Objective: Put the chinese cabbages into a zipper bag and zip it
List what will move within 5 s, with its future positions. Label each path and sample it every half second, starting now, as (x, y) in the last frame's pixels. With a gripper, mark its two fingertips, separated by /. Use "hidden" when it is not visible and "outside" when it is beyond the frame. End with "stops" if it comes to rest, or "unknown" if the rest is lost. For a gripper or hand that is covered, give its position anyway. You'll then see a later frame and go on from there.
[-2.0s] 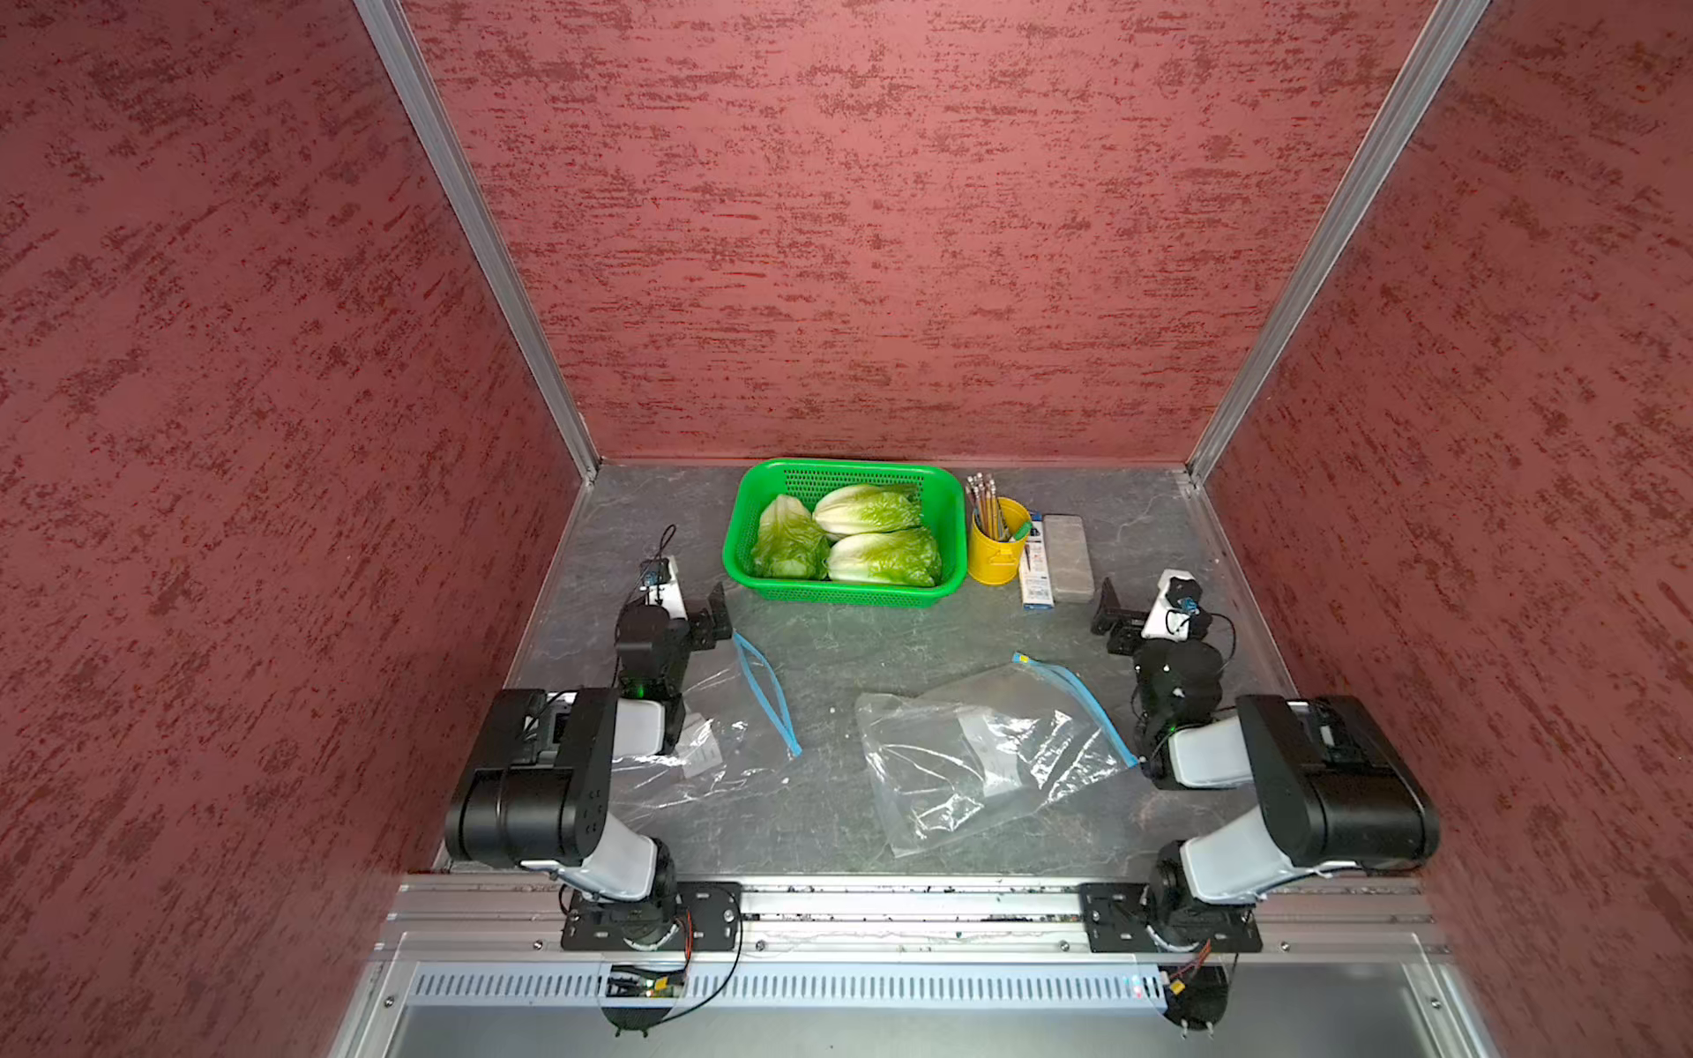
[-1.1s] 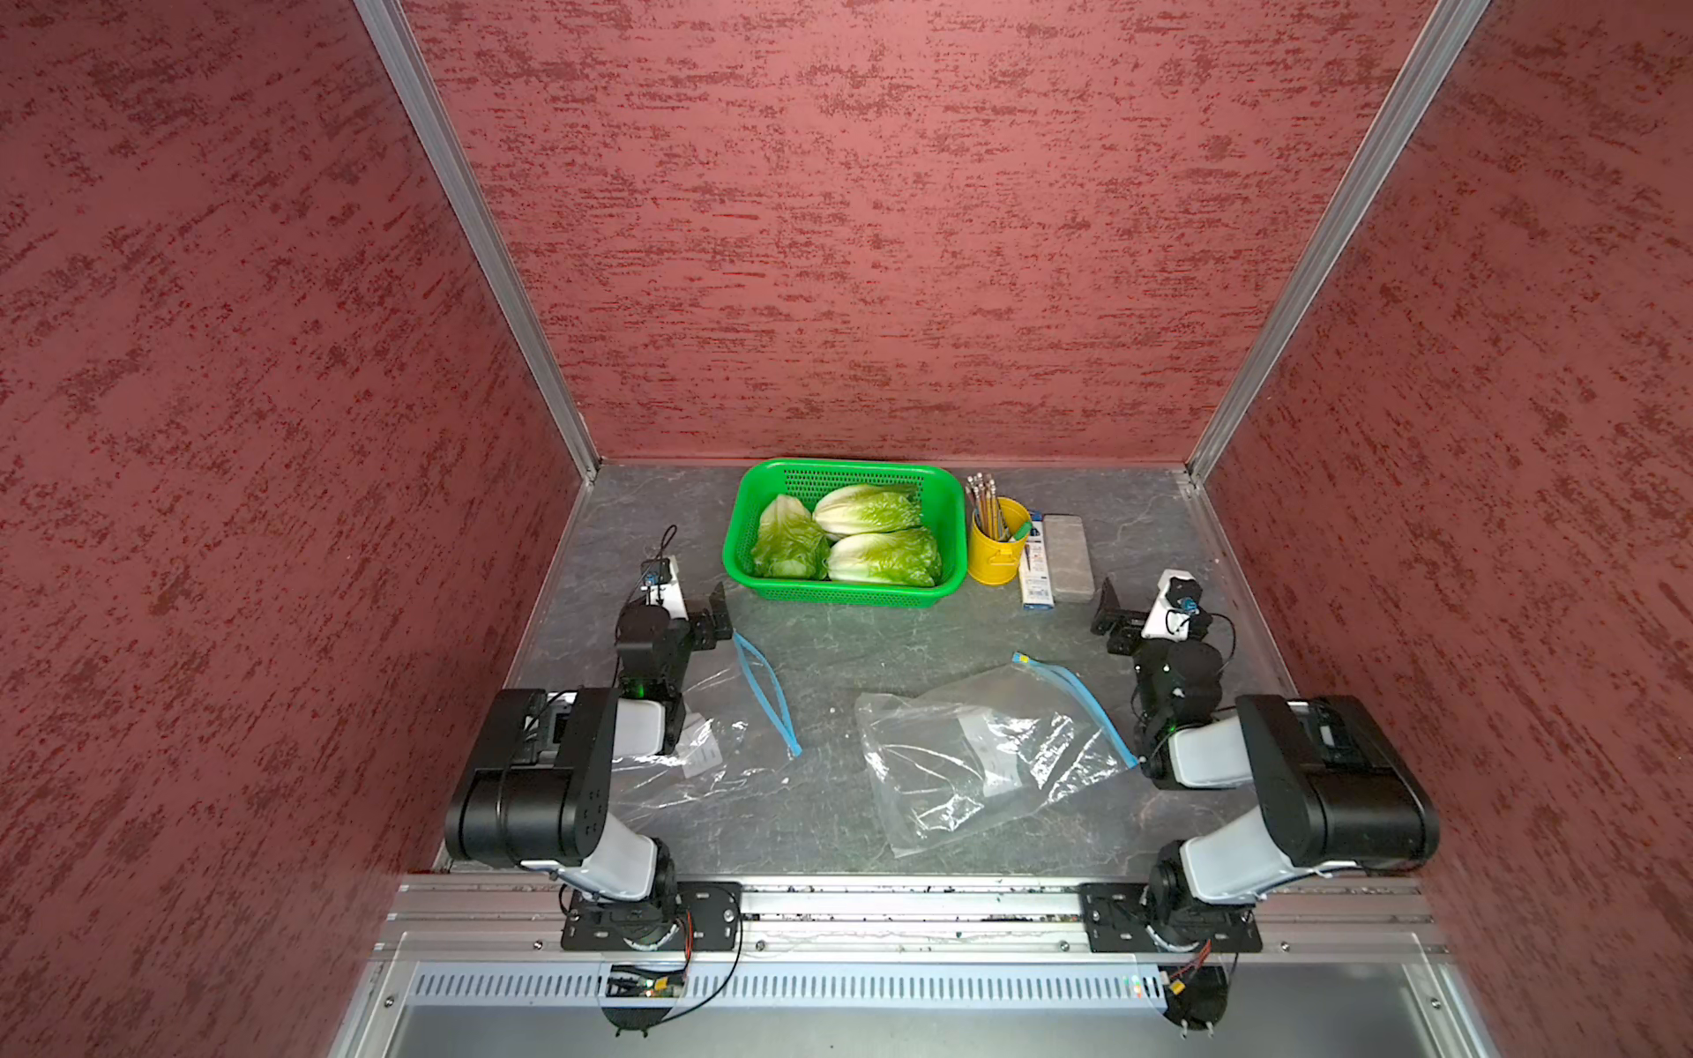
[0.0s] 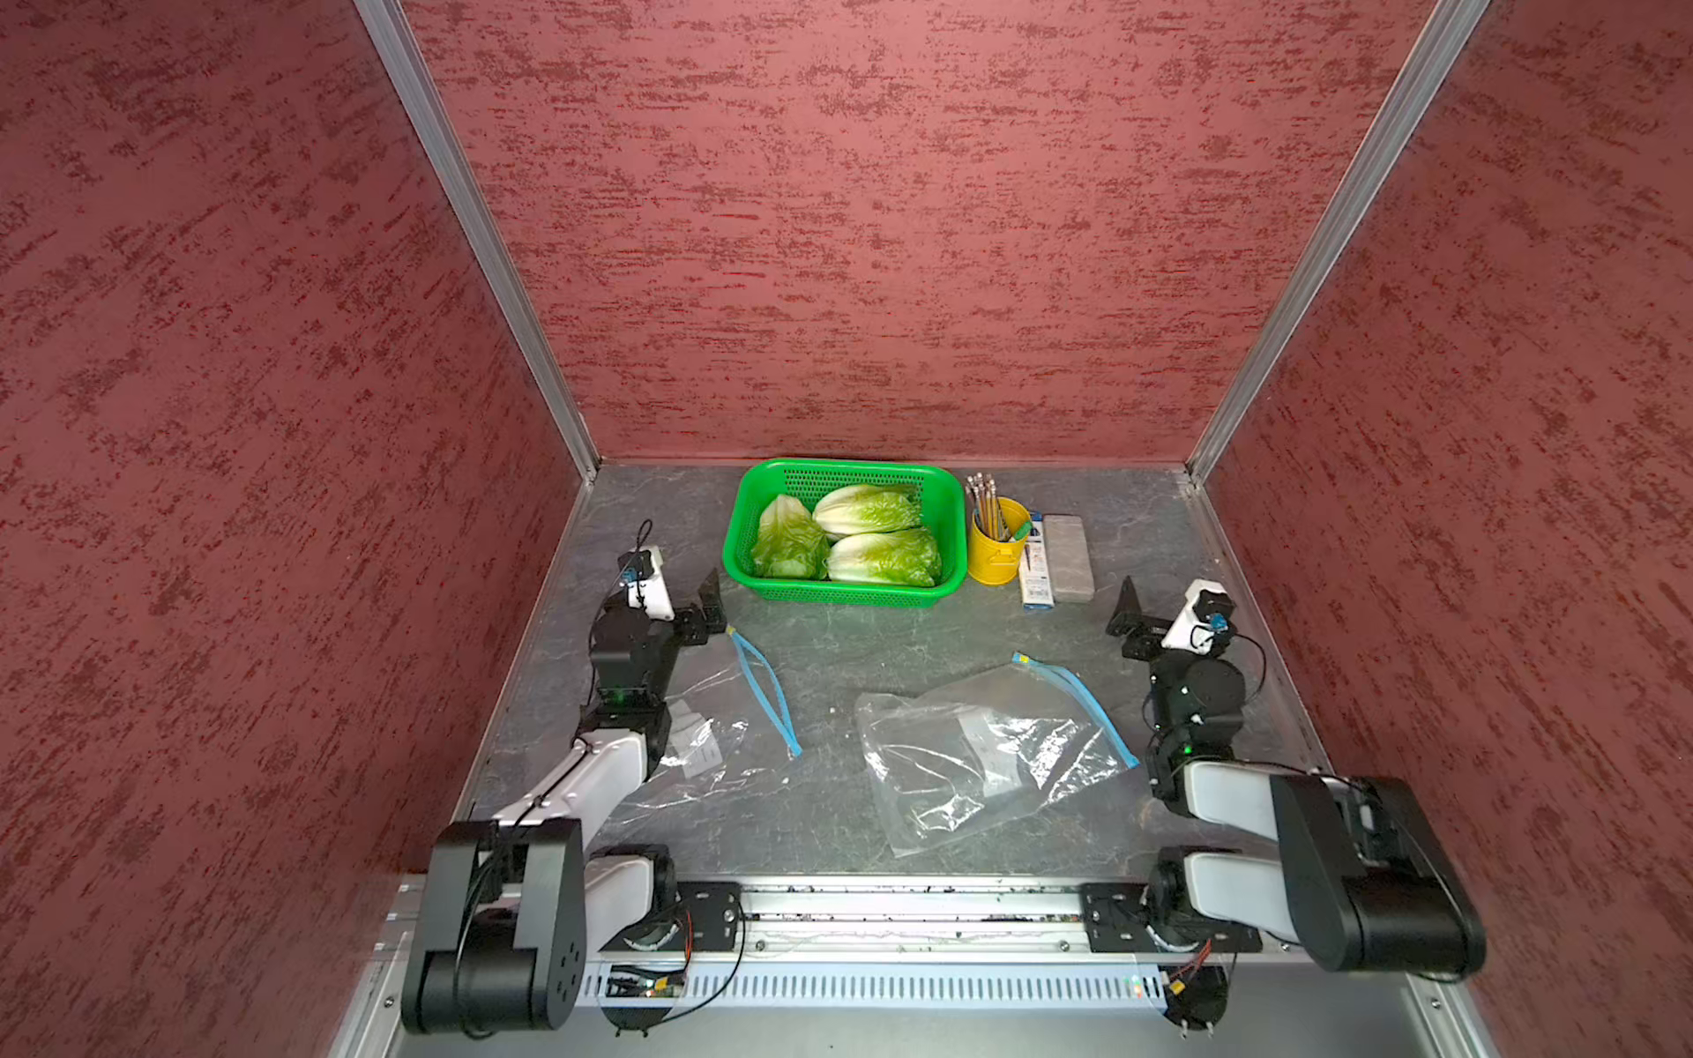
clear zipper bag with blue seal: (706, 722) (706, 722) (706, 722) (706, 722) (706, 722) (706, 722) (704, 723) (699, 724) (690, 714) (724, 690) (743, 680)
robot's left gripper: (650, 578)/(714, 573) (630, 563)/(681, 537) (661, 606)/(709, 573) (707, 643)/(770, 619) (728, 687)/(792, 676) (736, 687)/(782, 681) (731, 688)/(762, 682) (745, 691)/(751, 690) (765, 677)/(765, 677) (806, 678)/(806, 678) (820, 673)/(821, 673)
robot's right gripper: (1130, 579)/(1198, 593) (1154, 553)/(1208, 586) (1117, 558)/(1162, 591) (1057, 570)/(1100, 596) (954, 604)/(995, 614) (903, 621)/(943, 627) (893, 626)/(934, 631) (890, 629)/(930, 634) (885, 612)/(926, 617) (860, 610)/(905, 612) (836, 614)/(880, 618)

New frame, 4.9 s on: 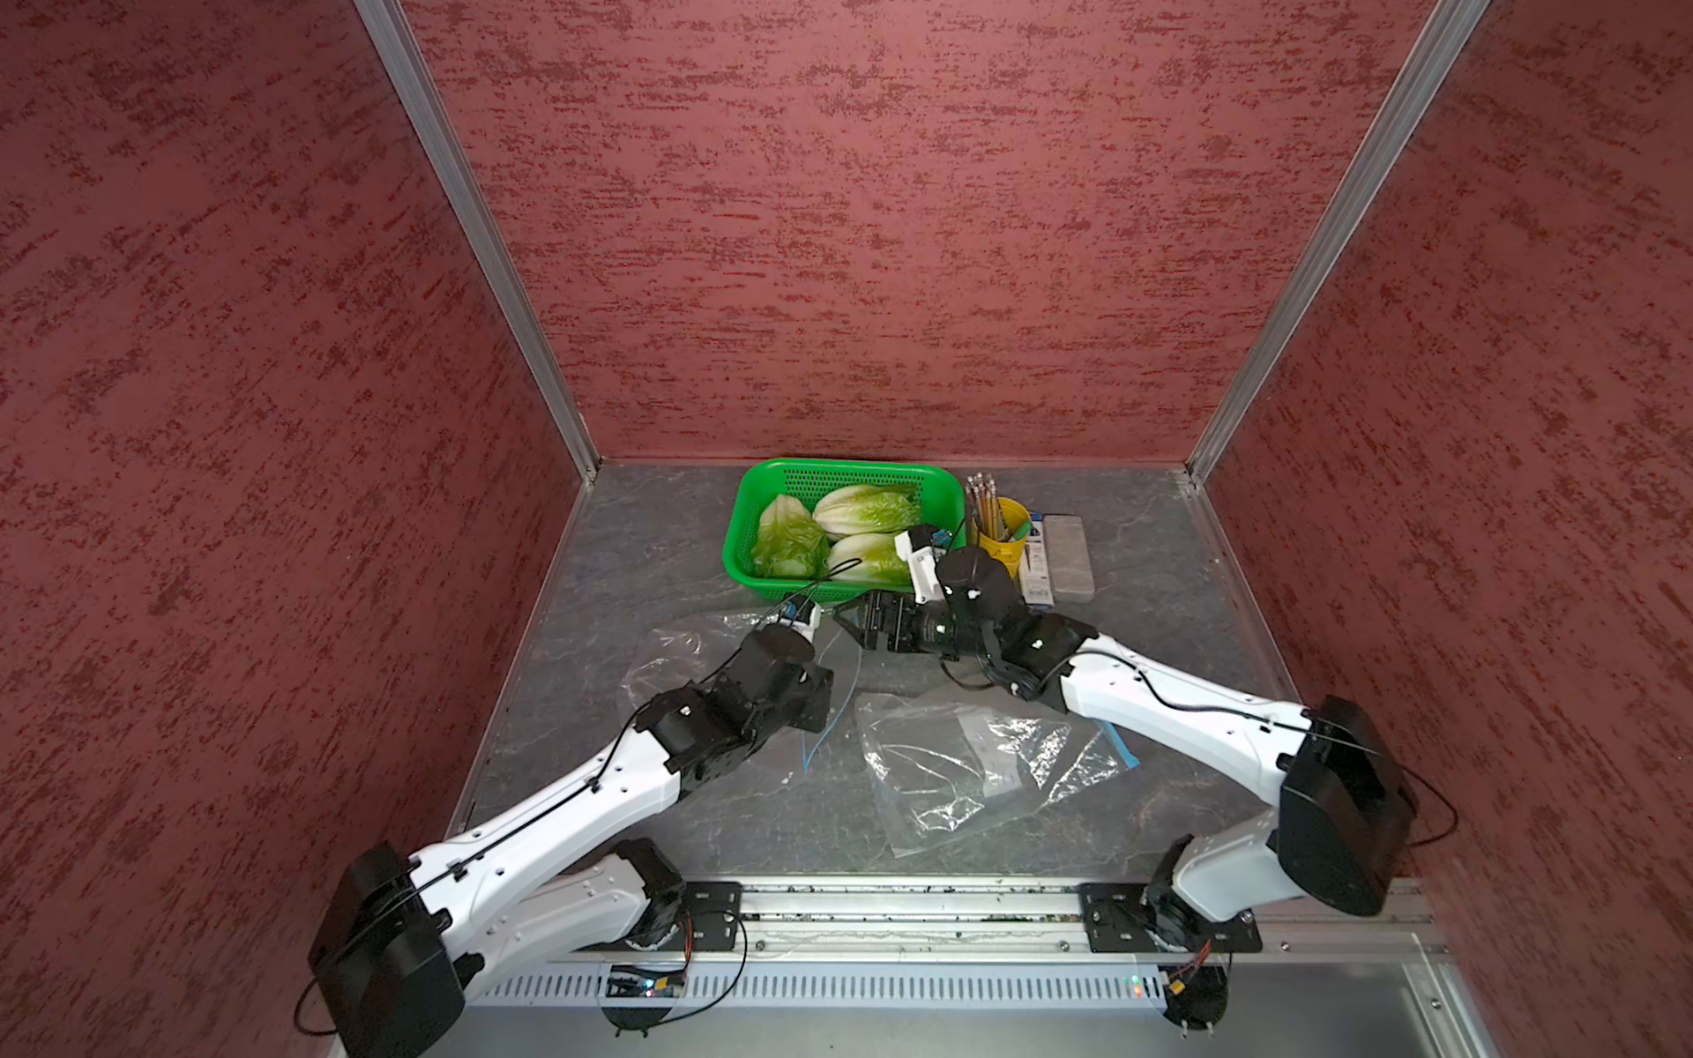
clear zipper bag with blue seal: (743, 682) (741, 672) (757, 656) (750, 658) (742, 661) (736, 663) (735, 664) (738, 645) (720, 645) stops
robot's left gripper: (822, 674)/(822, 674) (813, 665)/(813, 665) (790, 623)/(790, 623) (786, 631)/(786, 631) (784, 631)/(784, 631) (772, 646)/(778, 646) (763, 667)/(790, 667) (760, 642)/(760, 642) (735, 623)/(735, 623) stops
robot's right gripper: (835, 613)/(880, 616) (833, 633)/(866, 637) (842, 655)/(872, 657) (819, 637)/(853, 637) (822, 649)/(834, 649) (824, 645)/(825, 645) (823, 642)/(823, 642) (823, 645)/(827, 646) (825, 647)/(839, 646) (813, 640)/(838, 636) (835, 577)/(869, 573)

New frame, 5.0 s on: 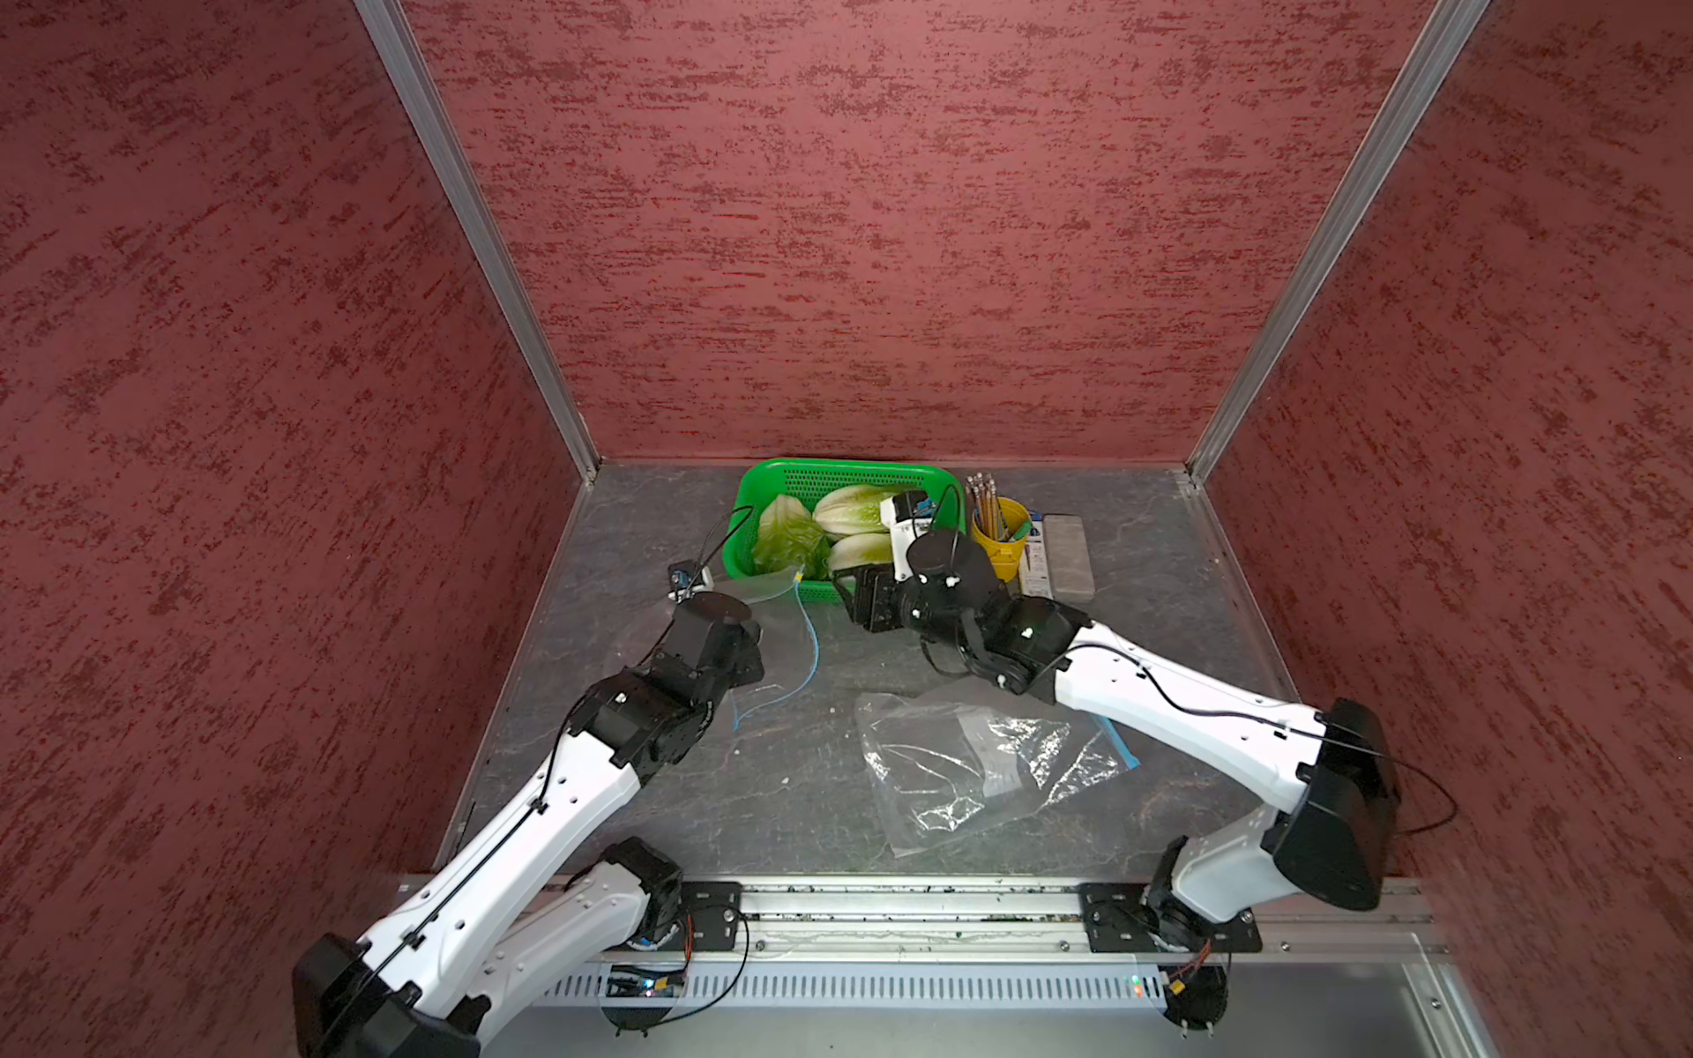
clear zipper bag with blue seal: (717, 651) (717, 651) (720, 651) (720, 648) (720, 648) (721, 648) (727, 648) (746, 645) (757, 643) (747, 626) (735, 615)
chinese cabbage: (884, 558) (884, 558) (884, 558) (878, 558) (876, 555) (890, 544) (907, 521) (931, 510) (902, 563) (885, 607) (870, 630)
robot's left gripper: (732, 635)/(732, 635) (734, 638)/(734, 638) (738, 635)/(738, 635) (742, 635)/(742, 635) (742, 635)/(742, 635) (739, 632)/(740, 632) (751, 635)/(751, 635) (773, 635)/(773, 635) (784, 628)/(784, 628) (786, 617)/(786, 617) (788, 602)/(788, 602)
robot's right gripper: (835, 577)/(869, 573) (885, 510)/(927, 517) (896, 523)/(940, 535) (880, 540)/(913, 549) (889, 543)/(900, 546) (900, 540)/(902, 540) (919, 508)/(921, 508) (951, 501)/(953, 501) (926, 551)/(928, 550) (898, 598)/(899, 597) (886, 629)/(888, 628)

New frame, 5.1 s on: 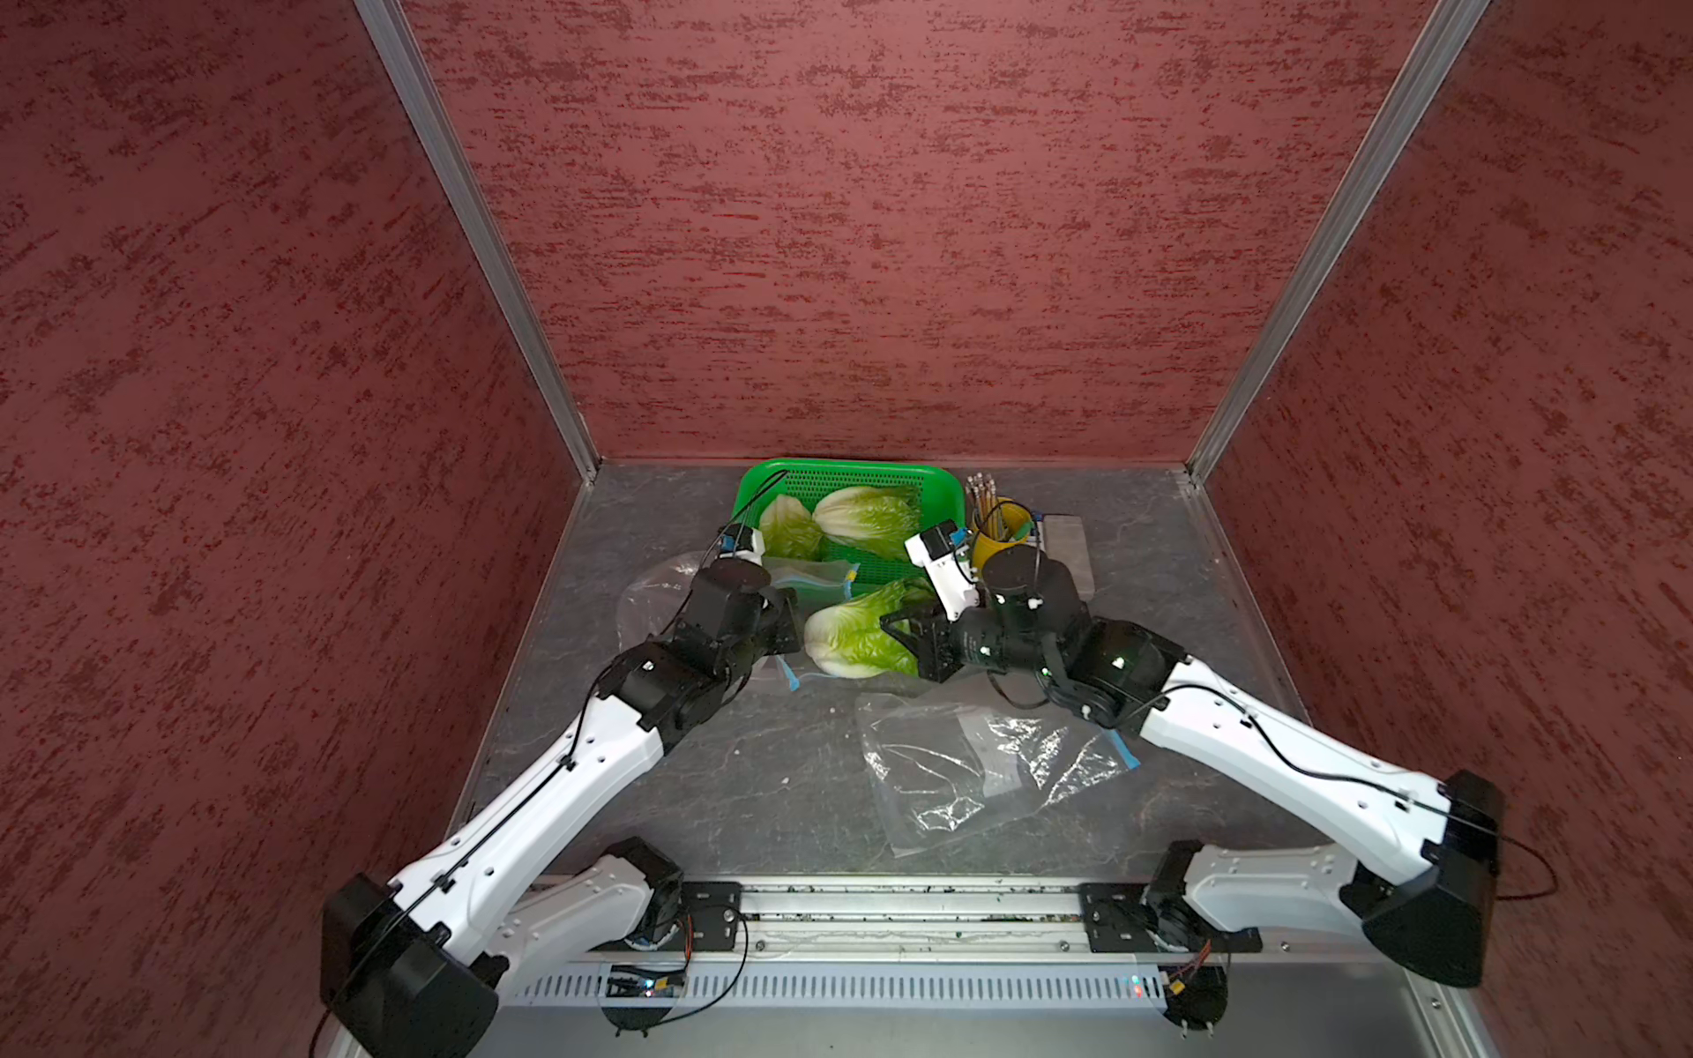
chinese cabbage: (868, 632) (849, 637) (841, 637) (831, 636) (820, 635) stops
robot's right gripper: (880, 626)/(882, 625) (857, 629)/(859, 628) (857, 631)/(858, 629) (844, 619)/(846, 618) (829, 623)/(830, 622) (820, 615)/(822, 615) (813, 621)/(819, 619) (847, 600)/(866, 593) (906, 640)/(926, 643) (873, 656)/(885, 658) (864, 657)/(873, 659)

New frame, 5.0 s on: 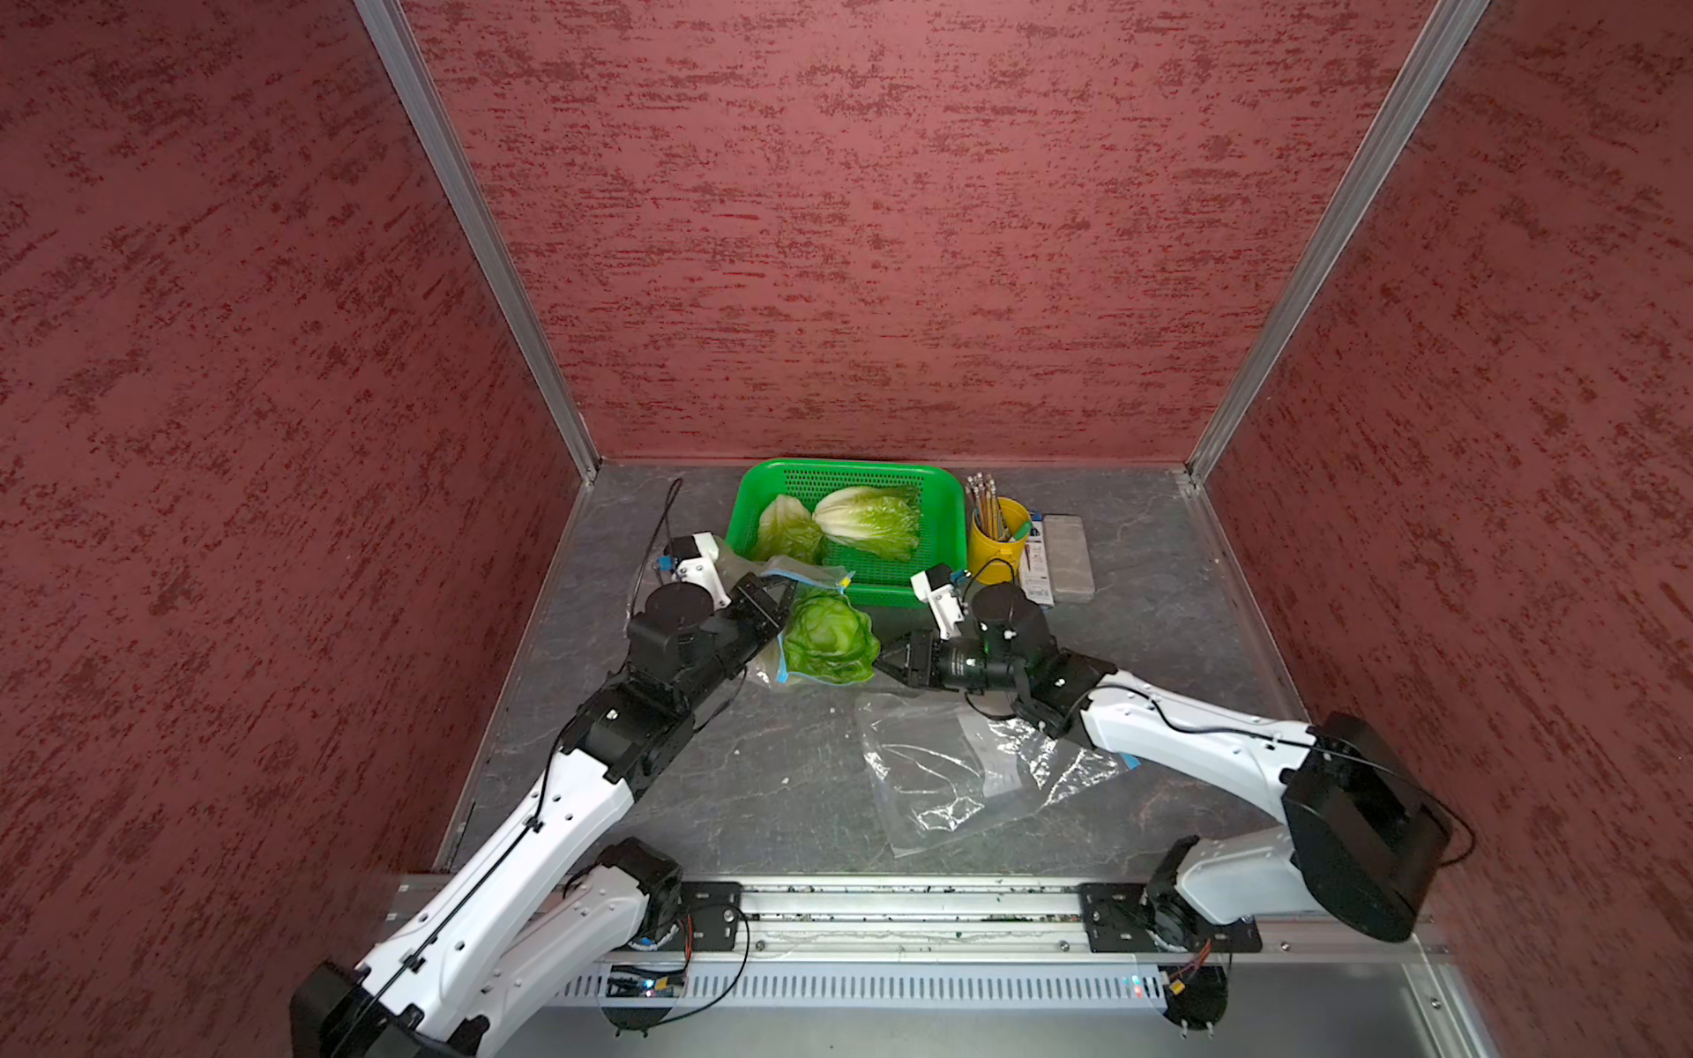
clear zipper bag with blue seal: (759, 627) (762, 624) (771, 620) (779, 615) (788, 611) (774, 613) (760, 615) (738, 613) (706, 603) (715, 613) (723, 622)
chinese cabbage: (815, 637) (817, 635) (810, 627) (803, 619) (796, 611) (780, 630) (764, 650) (734, 657) (685, 645) (695, 647) (704, 648)
robot's left gripper: (794, 577)/(794, 577) (797, 574)/(797, 574) (804, 569)/(804, 569) (792, 574)/(792, 574) (749, 560)/(749, 560) (725, 513)/(725, 513) (714, 531)/(714, 531) (708, 571)/(708, 571) (685, 551)/(685, 551) (709, 600)/(728, 596) (710, 590)/(713, 589)
robot's right gripper: (864, 657)/(873, 659) (869, 649)/(879, 650) (855, 643)/(861, 644) (863, 634)/(864, 634) (851, 599)/(851, 599) (817, 550)/(817, 550) (792, 549)/(792, 549) (786, 559)/(787, 559) (778, 559)/(781, 558) (801, 598)/(803, 598) (802, 596)/(806, 596)

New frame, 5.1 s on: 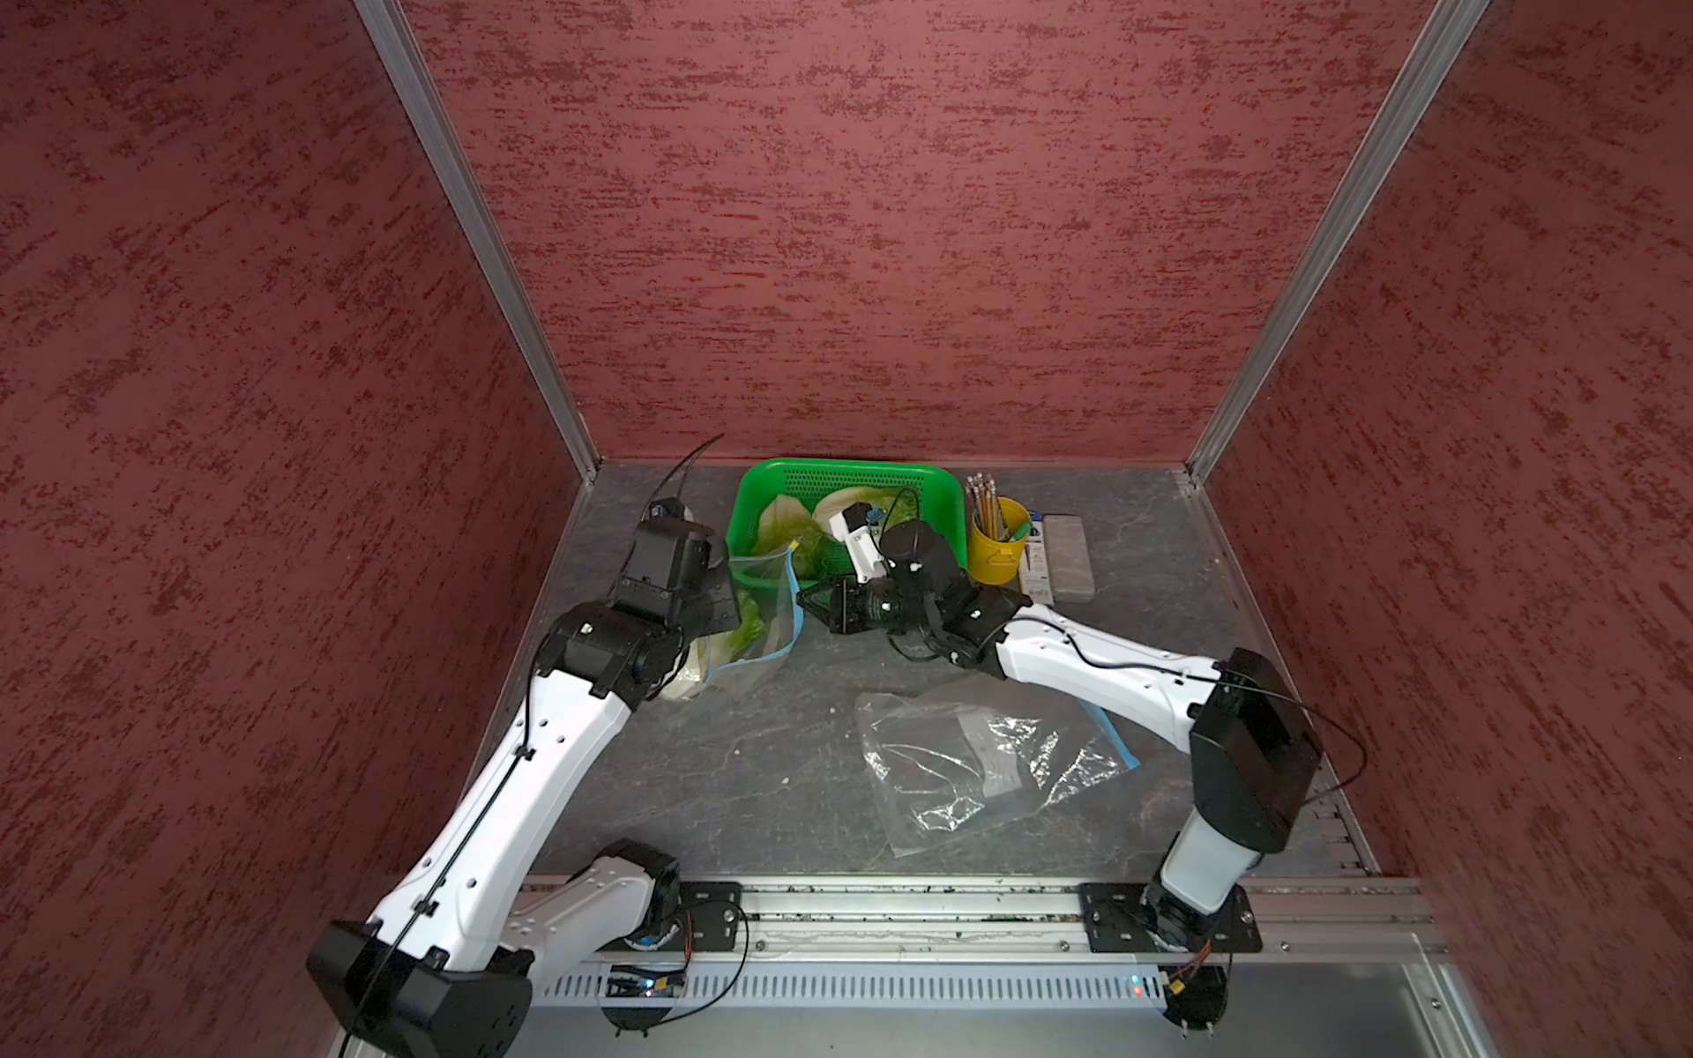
clear zipper bag with blue seal: (725, 624) (687, 611) (697, 612) (715, 617) (719, 619) (722, 622) (724, 621) (731, 619) stops
robot's left gripper: (711, 590)/(711, 590) (640, 572)/(640, 572) (695, 582)/(695, 582) (725, 592)/(725, 592) (735, 595)/(735, 595) (736, 593)/(736, 593) (735, 595)/(735, 595) (745, 596)/(745, 596) stops
robot's right gripper: (800, 595)/(807, 595) (785, 551)/(809, 551) (797, 532)/(830, 538) (846, 497)/(882, 508) (875, 484)/(916, 495) (876, 483)/(916, 494) (874, 510)/(912, 522) (878, 503)/(913, 519) (879, 509)/(914, 529) (882, 515)/(918, 536) (870, 505)/(902, 524)

